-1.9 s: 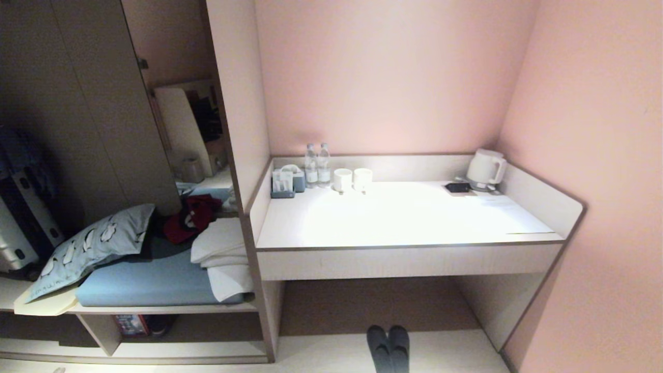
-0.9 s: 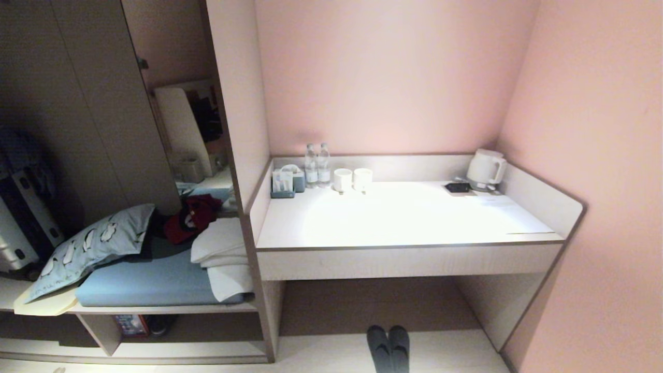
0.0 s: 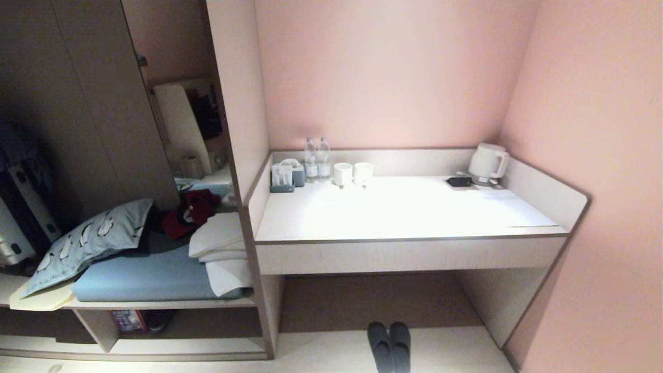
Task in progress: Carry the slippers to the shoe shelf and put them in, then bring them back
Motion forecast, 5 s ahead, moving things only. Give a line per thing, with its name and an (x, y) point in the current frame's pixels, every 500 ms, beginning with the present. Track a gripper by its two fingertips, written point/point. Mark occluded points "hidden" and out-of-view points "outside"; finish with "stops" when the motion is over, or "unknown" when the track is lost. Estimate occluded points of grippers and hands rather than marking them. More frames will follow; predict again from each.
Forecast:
dark gray slipper: (380, 348) (381, 345) (383, 338) (384, 331) (386, 320) (388, 310) (389, 306) (390, 302) (391, 292) (392, 275) (394, 258)
dark gray slipper: (400, 348) (401, 345) (403, 338) (405, 331) (408, 321) (411, 311) (412, 307) (413, 303) (414, 293) (415, 276) (417, 259)

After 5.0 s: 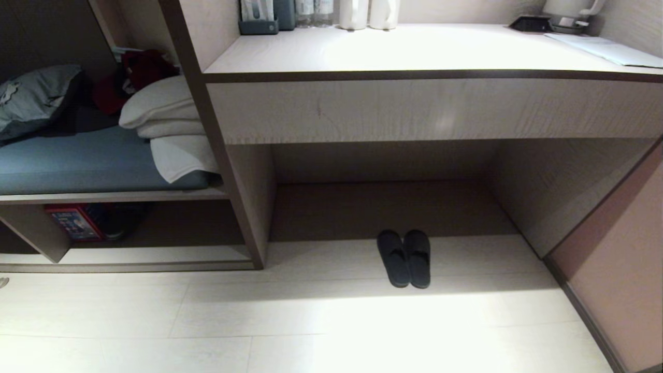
dark gray slipper: (394, 258) (396, 241) (399, 224) (402, 207) (408, 190) (414, 172) (423, 152) (434, 131) (449, 107) (469, 80) (493, 54)
dark gray slipper: (417, 259) (421, 242) (425, 225) (430, 208) (438, 191) (447, 173) (460, 153) (475, 133) (495, 108) (522, 81) (553, 55)

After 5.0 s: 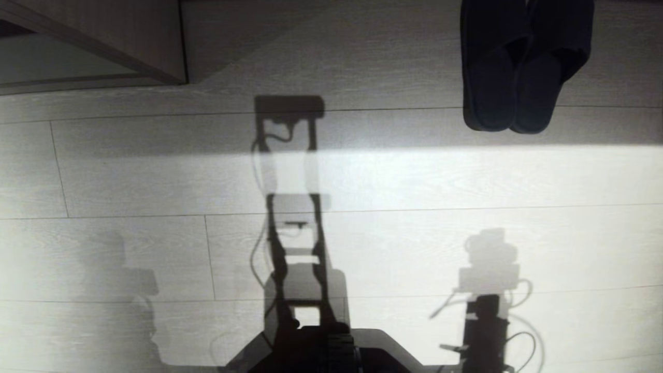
robot's right gripper: outside outside outside outside outside (617, 256)/(619, 256) (586, 222)/(588, 222) (566, 191)/(595, 188) (546, 158)/(598, 157) (543, 124)/(602, 129) (530, 108)/(590, 112)

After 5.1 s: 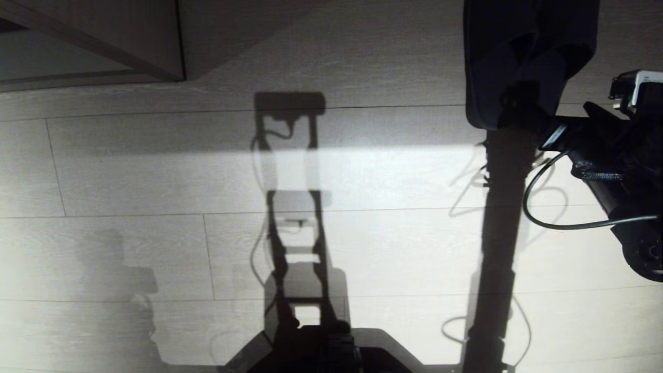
dark gray slipper: (496, 51) (496, 51) (496, 51) (496, 51) (496, 51) (495, 47) (494, 41) (493, 38) (493, 37) (496, 34) (504, 32)
dark gray slipper: (557, 53) (557, 53) (557, 53) (557, 53) (557, 53) (557, 49) (556, 45) (555, 42) (555, 41) (557, 36) (564, 33)
robot's right gripper: (528, 105)/(587, 110) (516, 85)/(575, 89) (506, 82)/(563, 86) (504, 69)/(561, 74) (501, 59)/(557, 64) (496, 50)/(551, 56) (492, 48)/(545, 53) (488, 50)/(541, 54) (487, 49)/(540, 53) (491, 44)/(544, 48) (509, 41)/(541, 44)

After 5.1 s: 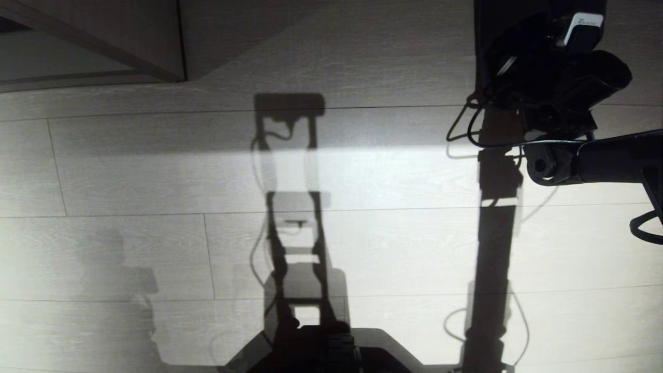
dark gray slipper: (507, 31) (509, 30) (524, 25) (541, 19) (541, 32) (548, 80) (576, 136) (618, 224) (627, 298) (609, 341) (597, 372)
dark gray slipper: (566, 32) (569, 30) (586, 25) (604, 20) (607, 33) (617, 79) (647, 134) (662, 212) (662, 279) (662, 322) (662, 356)
robot's right gripper: (515, 39)/(541, 42) (539, 31)/(541, 31) (571, 8)/(572, 8) (587, 10)/(589, 10) (580, 36)/(582, 36) (578, 75)/(580, 75) (600, 121)/(602, 121) outside outside outside outside

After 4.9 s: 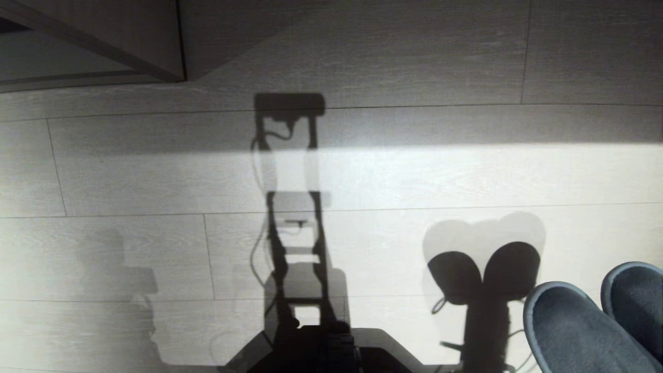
dark gray slipper: (662, 353) (662, 364) stops

